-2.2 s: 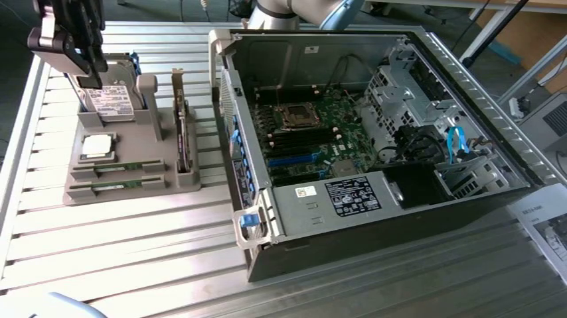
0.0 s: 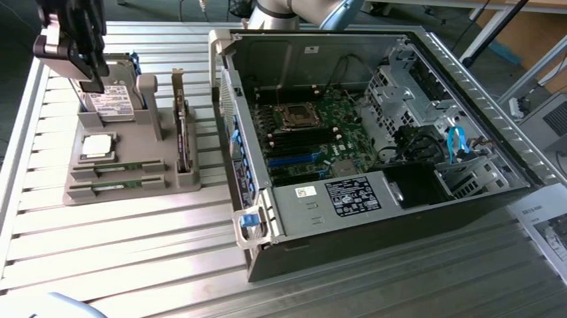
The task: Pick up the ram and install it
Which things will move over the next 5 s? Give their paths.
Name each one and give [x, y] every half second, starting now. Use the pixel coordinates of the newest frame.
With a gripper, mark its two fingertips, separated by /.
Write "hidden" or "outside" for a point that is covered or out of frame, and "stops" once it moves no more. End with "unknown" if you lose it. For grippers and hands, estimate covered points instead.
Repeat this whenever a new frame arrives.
gripper: [100, 75]/[96, 90] [101, 78]/[97, 93] [102, 81]/[98, 96] [103, 83]/[99, 98] [104, 86]/[100, 100] [105, 88]/[101, 103] [106, 91]/[102, 106] [107, 95]/[104, 109] [108, 98]/[105, 112] [109, 101]/[106, 115] [111, 104]/[107, 118]

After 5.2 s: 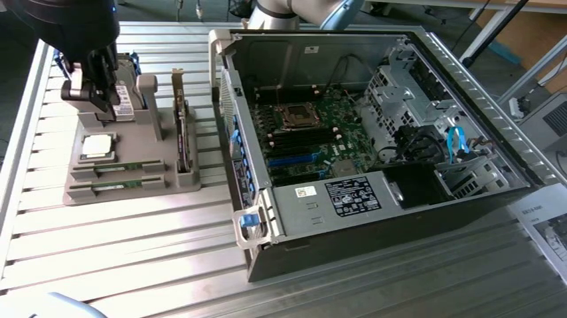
gripper: [111, 105]/[108, 120] [112, 108]/[109, 123] [113, 111]/[110, 125] [114, 114]/[111, 128] [115, 116]/[112, 131] [116, 119]/[113, 133] [117, 120]/[114, 135] [117, 121]/[114, 135] [117, 122]/[114, 136] [117, 125]/[114, 139] [117, 127]/[114, 142]

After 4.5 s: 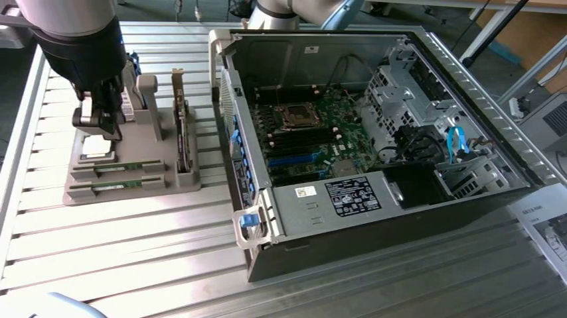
gripper: [117, 125]/[114, 139] [117, 127]/[114, 142] [117, 130]/[113, 145] [116, 133]/[113, 148] [116, 136]/[113, 151] [116, 136]/[113, 151] [117, 138]/[114, 153] [118, 140]/[115, 155] [119, 143]/[116, 158] [122, 152]/[119, 166] [123, 160]/[120, 175]

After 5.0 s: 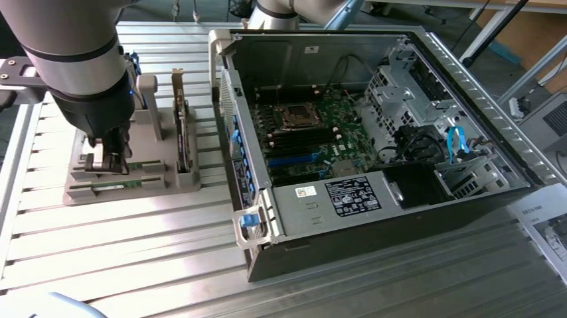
gripper: [123, 160]/[120, 175] [123, 160]/[121, 175] [123, 160]/[121, 175] [124, 162]/[121, 177] [124, 164]/[122, 178] [125, 166]/[123, 180] [126, 167]/[124, 182] [126, 169]/[124, 184] [127, 171]/[125, 186] stops

